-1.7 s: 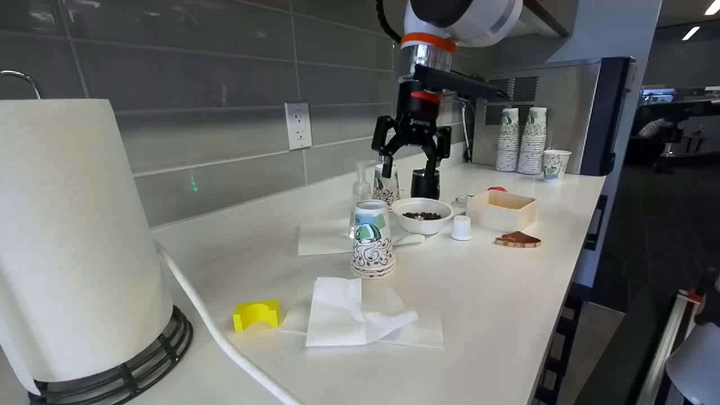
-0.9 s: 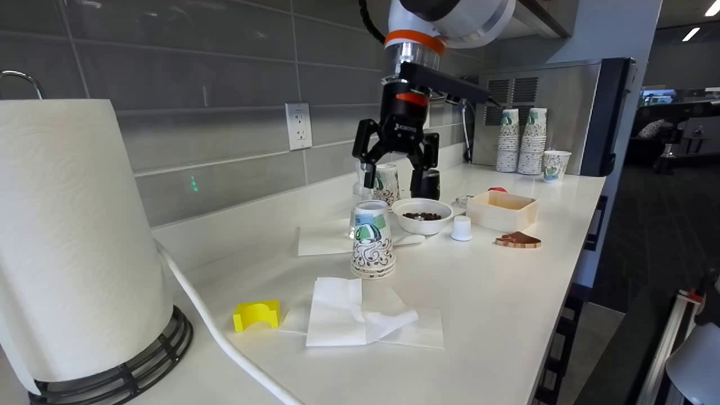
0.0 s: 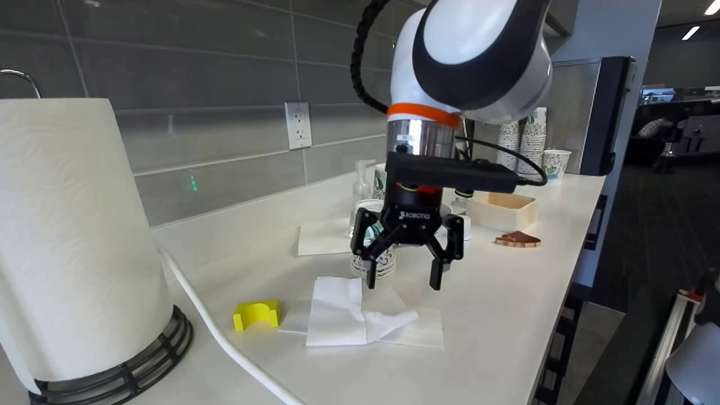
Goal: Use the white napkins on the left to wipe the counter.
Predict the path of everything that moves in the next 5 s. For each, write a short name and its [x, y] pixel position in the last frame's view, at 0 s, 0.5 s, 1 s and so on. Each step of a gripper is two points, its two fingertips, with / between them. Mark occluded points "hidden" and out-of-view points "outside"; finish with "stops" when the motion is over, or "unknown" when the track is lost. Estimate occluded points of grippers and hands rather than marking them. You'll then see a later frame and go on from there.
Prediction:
creased white napkin: [349, 315] [349, 315] [348, 314] [348, 311] [369, 308] [413, 297] [418, 313] [406, 329] [393, 327] [388, 335] [389, 343]
folded white napkin: [362, 320] [362, 320] [362, 320] [364, 319] [382, 316] [385, 317] [378, 320] [365, 327] stops
gripper: [430, 287]/[372, 286] [440, 312]/[380, 308] [420, 323]/[387, 319] [396, 321]/[395, 321] [418, 295]/[417, 295] [447, 257]/[447, 257] [449, 274]/[448, 274] [438, 294]/[438, 295] [404, 282]/[404, 282] [379, 313]/[379, 314] [381, 329]/[381, 329]

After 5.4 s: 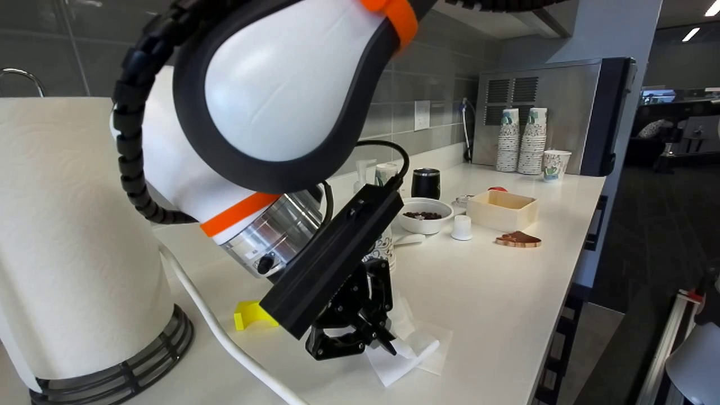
creased white napkin: [399, 352] [405, 359] [403, 362] [372, 376] [361, 373] [354, 358] [358, 349] [363, 342] [368, 341] [370, 340] [359, 339]
folded white napkin: [369, 332] [376, 336] [376, 336] [348, 342] [342, 341] [339, 339] [339, 338] [339, 337] [339, 337] [338, 338] [333, 338]
yellow arch block: [257, 315] [257, 315] [257, 315] [244, 315] [233, 316] stops
gripper: [392, 344]/[392, 345] [394, 364]/[393, 365] [391, 369]/[389, 373] [394, 365]/[363, 401] [386, 366]/outside [375, 355]/[310, 390] [385, 320]/[318, 342] [412, 284]/[347, 293] [473, 285]/[411, 296] [504, 293]/[441, 307] [485, 303]/[423, 316]

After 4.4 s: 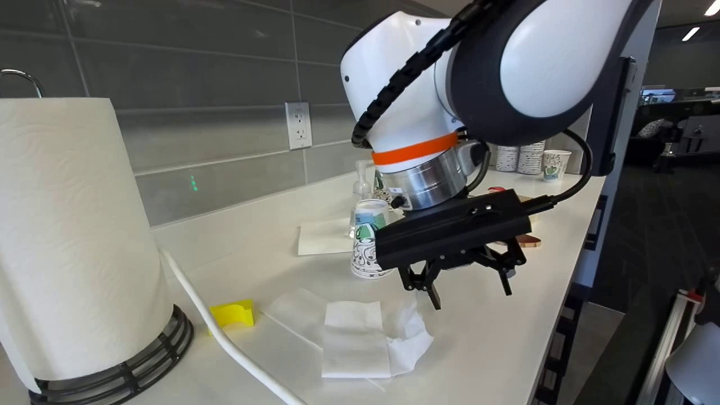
creased white napkin: [372, 340] [362, 339] [348, 338] [317, 336] [295, 333] [275, 330] [257, 328] [255, 336] [252, 343] [247, 347] [240, 343]
folded white napkin: [339, 337] [334, 338] [327, 338] [311, 334] [300, 333] [292, 333] [284, 333] [278, 337] [272, 340] [262, 343] [251, 337]
yellow arch block: [231, 316] [231, 316] [231, 316] [231, 316] [230, 317] [228, 318] [227, 318] [222, 318] [218, 318] stops
gripper: [502, 290]/[439, 304] [492, 302]/[430, 316] [449, 299]/[389, 307] [411, 299]/[354, 304] [375, 289]/[317, 293] [345, 287]/[285, 291] [315, 289]/[252, 294] [297, 309]/[229, 320] [296, 328]/[231, 342] [279, 338]/[239, 346] [258, 333]/[256, 333]

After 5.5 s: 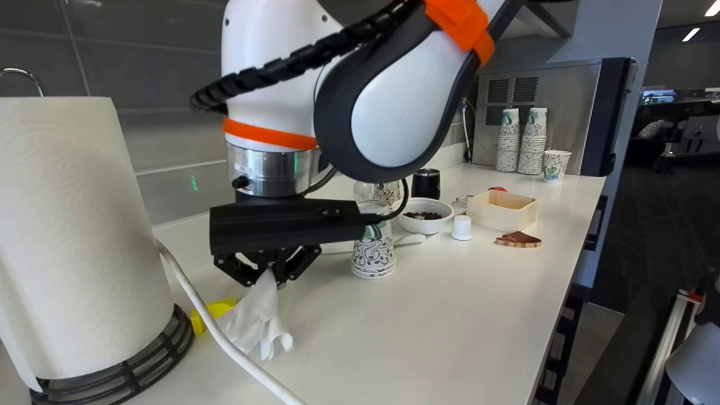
creased white napkin: [252, 318] [305, 296] [336, 335] [375, 358] [430, 342] [450, 320] [429, 293] [398, 287] [354, 305] [354, 313] [360, 320]
folded white napkin: [263, 314] [321, 296] [353, 334] [395, 358] [459, 344] [483, 323] [461, 293] [421, 287] [360, 308] [359, 317] [367, 325]
stack of patterned paper cups: [372, 240] [372, 240] hidden hidden hidden [372, 240] [372, 240] [365, 241] [348, 243] [343, 244] [340, 245]
gripper: [269, 302]/[267, 302] [322, 282]/[320, 283] [362, 347]/[360, 347] [397, 363]/[395, 363] [465, 352]/[463, 352] [494, 316]/[492, 315] [471, 284]/[470, 284] [412, 281]/[410, 280] [367, 308]/[365, 307] [364, 338]/[362, 337] [375, 340]/[373, 339]

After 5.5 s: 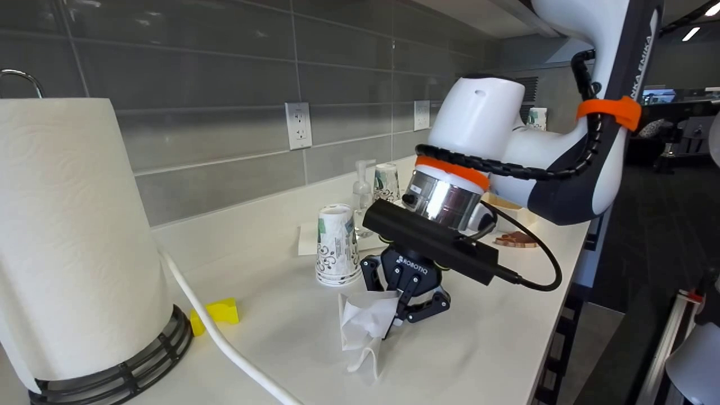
creased white napkin: [367, 326] [386, 316] [428, 300] [430, 280] [435, 294] [440, 307] [421, 305] [401, 301] [397, 302] [404, 330] [402, 320]
folded white napkin: [375, 333] [400, 318] [452, 301] [448, 279] [453, 292] [458, 304] [439, 302] [419, 298] [414, 300] [424, 328] [421, 318]
gripper: [383, 335]/[381, 334] [400, 320]/[398, 320] [465, 301]/[463, 301] [442, 275]/[440, 275] [450, 292]/[448, 292] [463, 309]/[461, 309] [453, 313]/[451, 314] [416, 294]/[414, 294] [412, 297]/[410, 297] [424, 322]/[422, 322] [407, 321]/[405, 321]

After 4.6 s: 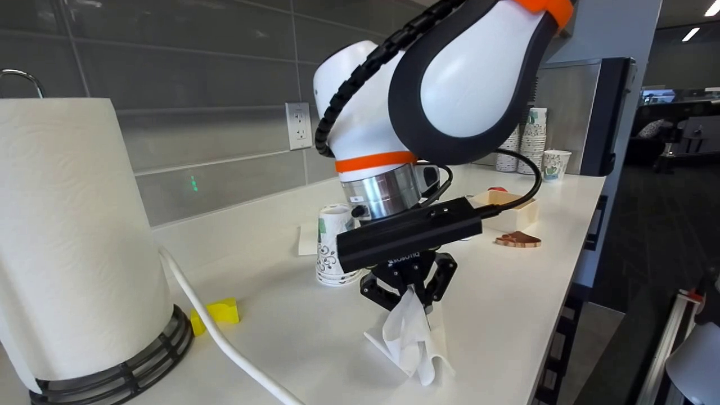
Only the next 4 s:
creased white napkin: [406, 336] [401, 316] [399, 300] [407, 312] [375, 327] [322, 328] [267, 332] [261, 343] [256, 354]
folded white napkin: [426, 334] [420, 314] [417, 298] [425, 309] [393, 323] [340, 322] [279, 324] [266, 329] [254, 333]
gripper: [424, 326]/[422, 327] [404, 314]/[402, 315] [413, 294]/[411, 294] [428, 304]/[426, 304] [393, 321]/[391, 322] [336, 311]/[334, 312] [278, 318]/[276, 319] [260, 327]/[246, 334] [275, 306]/[222, 331]

